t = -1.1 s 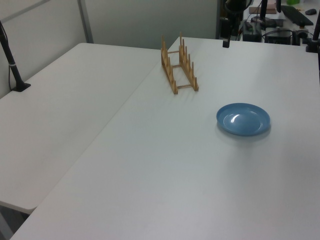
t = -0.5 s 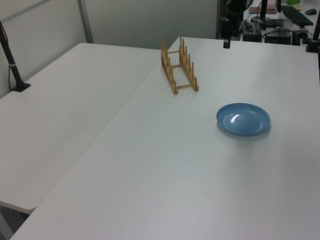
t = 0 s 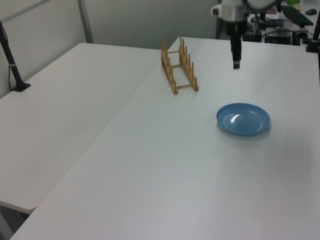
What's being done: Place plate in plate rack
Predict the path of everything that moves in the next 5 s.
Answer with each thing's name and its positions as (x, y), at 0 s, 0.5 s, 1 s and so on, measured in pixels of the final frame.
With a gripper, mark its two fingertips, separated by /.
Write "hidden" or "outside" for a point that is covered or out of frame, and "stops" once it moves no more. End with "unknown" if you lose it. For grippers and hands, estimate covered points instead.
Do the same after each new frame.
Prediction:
blue plate: (243, 119) (243, 119) (239, 117) (208, 76) (186, 39) (184, 33) (182, 39) (179, 43) (178, 42) (179, 46) (181, 55)
gripper: (235, 59)/(237, 71) (234, 96)/(237, 105) (234, 104)/(235, 105) (210, 58)/(210, 58) (198, 20)/(197, 21) (199, 16)/(199, 16) (195, 23)/(194, 23) (192, 28)/(192, 29) (192, 22)/(191, 23) (191, 27)/(190, 29) (191, 17)/(180, 30)

